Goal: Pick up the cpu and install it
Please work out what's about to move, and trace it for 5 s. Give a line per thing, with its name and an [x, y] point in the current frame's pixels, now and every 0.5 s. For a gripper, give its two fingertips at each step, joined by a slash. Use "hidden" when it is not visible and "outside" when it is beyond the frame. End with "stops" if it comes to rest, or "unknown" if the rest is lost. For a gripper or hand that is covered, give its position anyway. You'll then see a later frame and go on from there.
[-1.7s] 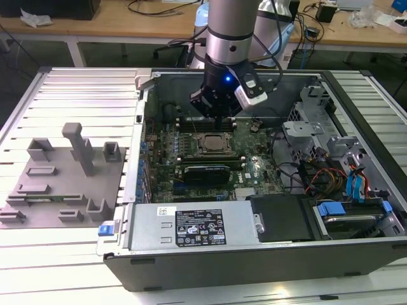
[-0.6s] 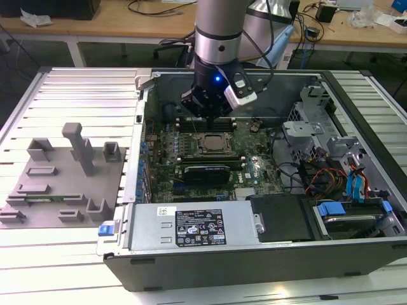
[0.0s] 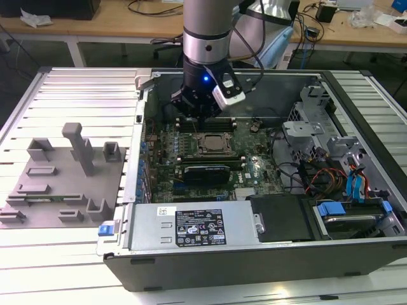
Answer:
gripper: [200, 129]/[200, 129] [195, 129]/[195, 129] [192, 129]/[192, 129] [192, 129]/[192, 129] [190, 126]/[189, 126] [185, 121]/[185, 121] [185, 118]/[185, 118] [189, 118]/[188, 118] [190, 118]/[190, 118] [191, 118]/[191, 118] [193, 118]/[193, 118]

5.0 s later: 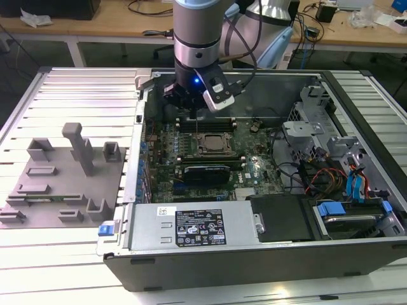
thin metal CPU socket lever: [196, 123] [198, 123] [203, 125] [211, 128] stops
gripper: [193, 118]/[193, 118] [195, 118]/[195, 118] [197, 118]/[197, 118] [200, 118]/[200, 118] [201, 118]/[201, 118] [202, 118]/[202, 118] [203, 120]/[203, 120] [203, 120]/[203, 120] stops

